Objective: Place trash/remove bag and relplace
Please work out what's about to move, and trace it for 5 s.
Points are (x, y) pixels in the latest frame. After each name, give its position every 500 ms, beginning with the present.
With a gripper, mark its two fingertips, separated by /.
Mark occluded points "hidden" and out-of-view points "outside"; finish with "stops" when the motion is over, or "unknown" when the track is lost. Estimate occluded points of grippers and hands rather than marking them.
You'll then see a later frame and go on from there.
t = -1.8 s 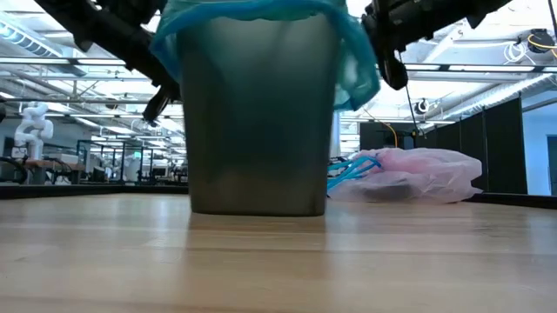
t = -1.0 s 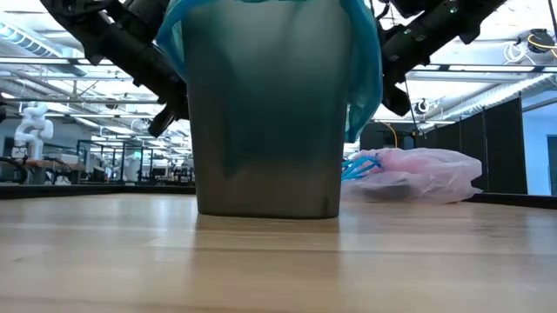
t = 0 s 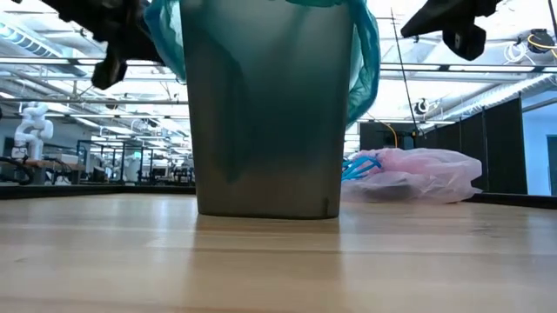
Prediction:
dark gray trash bin: (268, 92) (268, 92) (268, 92) (271, 93) (284, 95) (297, 97) (296, 97) (294, 97) (293, 97) (292, 97) (285, 99)
teal plastic trash bag: (265, 52) (265, 51) (266, 52) (274, 55) (286, 55) (300, 54) (299, 55) (296, 59) (296, 60) stops
robot's left gripper: (185, 62)/(185, 62) (196, 13)/(196, 13) (178, 20)/(178, 20) (200, 77)/(200, 77) (214, 106)/(214, 106) (216, 110)/(216, 110) (219, 112)/(219, 112) (220, 114)/(220, 114) (217, 117)/(217, 117) stops
robot's right gripper: (399, 46)/(399, 46) (385, 44)/(385, 44) (378, 45)/(378, 45) (344, 74)/(344, 74) (342, 123)/(342, 123) (388, 46)/(388, 47) (400, 4)/(400, 4) (373, 106)/(373, 106) (399, 73)/(399, 73) (390, 61)/(390, 61) (342, 103)/(342, 103)

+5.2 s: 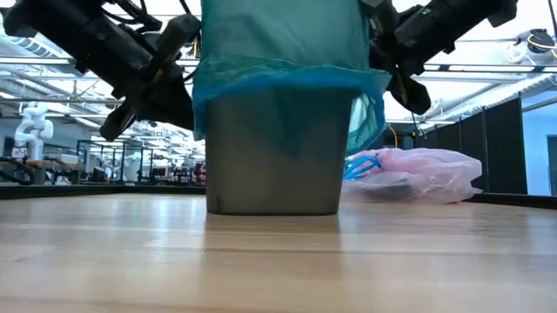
teal plastic trash bag: (289, 64) (288, 63) (290, 64) (281, 67) (280, 67) (280, 68) (283, 68) (289, 68) (294, 68) (299, 70) (301, 72)
robot's left gripper: (208, 128)/(208, 128) (198, 70)/(198, 70) (190, 95)/(190, 95) (204, 126)/(204, 126) (209, 154)/(209, 154) (199, 120)/(199, 120) (200, 82)/(200, 82) (211, 126)/(211, 126) (189, 104)/(189, 104) (199, 92)/(199, 92) (197, 124)/(197, 124)
robot's right gripper: (335, 115)/(335, 115) (356, 89)/(356, 89) (335, 85)/(335, 85) (312, 115)/(312, 115) (325, 138)/(325, 138) (363, 94)/(363, 94) (357, 50)/(357, 50) (337, 109)/(337, 109) (367, 87)/(367, 87) (380, 81)/(380, 81) (394, 121)/(394, 121)

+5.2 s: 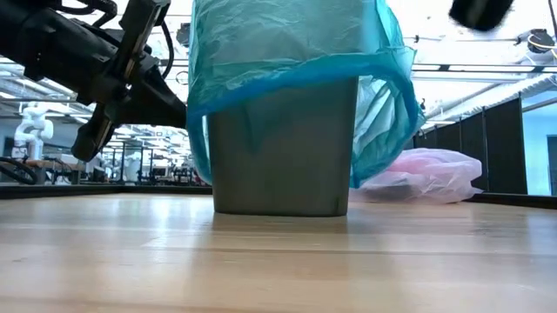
dark gray trash bin: (282, 98) (282, 98) (281, 98) (277, 100) (267, 105) (271, 106) (278, 105) (276, 104) stops
teal plastic trash bag: (301, 72) (296, 71) (297, 71) (295, 73) (276, 77) (279, 76) (288, 74) (285, 73) stops
robot's left gripper: (198, 123)/(198, 123) (200, 102)/(200, 102) (193, 115)/(193, 115) (188, 85)/(188, 85) (188, 72)/(188, 72) (186, 54)/(186, 54) (181, 63)/(181, 63) (196, 111)/(196, 111) (176, 82)/(176, 82) (149, 94)/(149, 94) (172, 96)/(172, 96)
robot's right gripper: (434, 13)/(434, 13) outside (287, 61)/(287, 61) (272, 97)/(272, 97) (250, 79)/(250, 79) (259, 133)/(259, 133) (273, 162)/(273, 162) (261, 157)/(261, 157) (261, 157)/(261, 157) (263, 157)/(263, 157) (263, 146)/(263, 146)

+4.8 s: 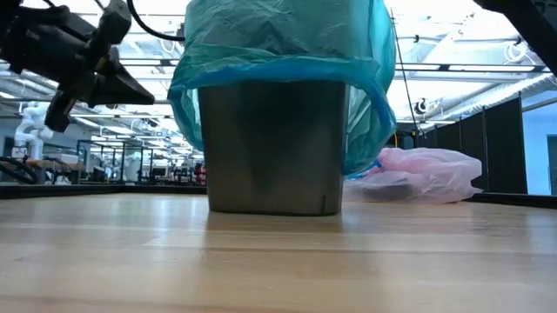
dark gray trash bin: (273, 101) (277, 99) (294, 98) (303, 99) (302, 99) (304, 99) (307, 100) (305, 101) (310, 101) stops
teal plastic trash bag: (283, 70) (290, 69) (312, 69) (323, 68) (322, 68) (324, 69) (327, 70) (326, 71) (331, 71) stops
robot's left gripper: (153, 99)/(153, 99) (192, 99)/(192, 99) (226, 142)/(226, 142) (232, 159)/(232, 159) (217, 111)/(217, 111) (218, 125)/(218, 125) (244, 169)/(244, 169) (243, 177)/(243, 177) stops
robot's right gripper: (263, 156)/(263, 156) (265, 123)/(265, 123) (280, 144)/(280, 144) (297, 191)/(297, 191) (292, 183)/(292, 183) (291, 182)/(291, 182) (285, 180)/(285, 180) (289, 162)/(289, 162) (299, 143)/(299, 143) (291, 95)/(291, 95) (282, 49)/(282, 49)

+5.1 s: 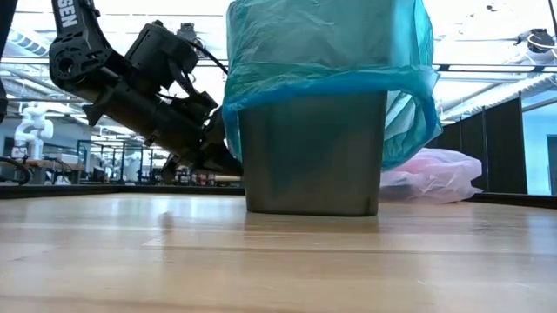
robot's left gripper: (243, 174)/(243, 174) (232, 151)/(232, 151) (222, 123)/(222, 123) (248, 146)/(248, 146) (246, 167)/(246, 167) (238, 104)/(238, 104) (255, 134)/(255, 134) (261, 162)/(261, 162) stops
robot's right gripper: (284, 29)/(284, 29) (359, 25)/(359, 25) (385, 78)/(385, 78) (371, 118)/(371, 118) (364, 156)/(364, 156) (378, 85)/(378, 85) (355, 106)/(355, 106) (362, 146)/(362, 146) (362, 14)/(362, 14) (322, 35)/(322, 35) (326, 104)/(326, 104)

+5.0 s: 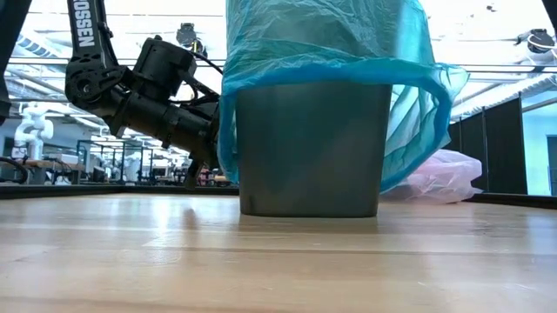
dark gray trash bin: (312, 95) (312, 95) (310, 96) (314, 100) (321, 102) (327, 100) stops
teal plastic trash bag: (339, 70) (338, 70) (327, 73) (325, 74) (328, 71) (334, 67) stops
robot's left gripper: (260, 161)/(260, 161) (260, 161)/(260, 161) (260, 160)/(260, 160) (260, 160)/(260, 160) (260, 160)/(260, 160) (250, 159)/(250, 159) (249, 134)/(249, 134) (247, 137)/(247, 137) (246, 138)/(246, 138) (251, 116)/(251, 116) (241, 38)/(241, 38)
robot's right gripper: (326, 104)/(326, 104) (310, 87)/(310, 87) (300, 106)/(300, 106) (295, 139)/(295, 139) (306, 182)/(306, 182) (306, 178)/(306, 178) (308, 182)/(308, 182) (299, 144)/(299, 144) (290, 77)/(290, 77) (348, 5)/(348, 5) outside

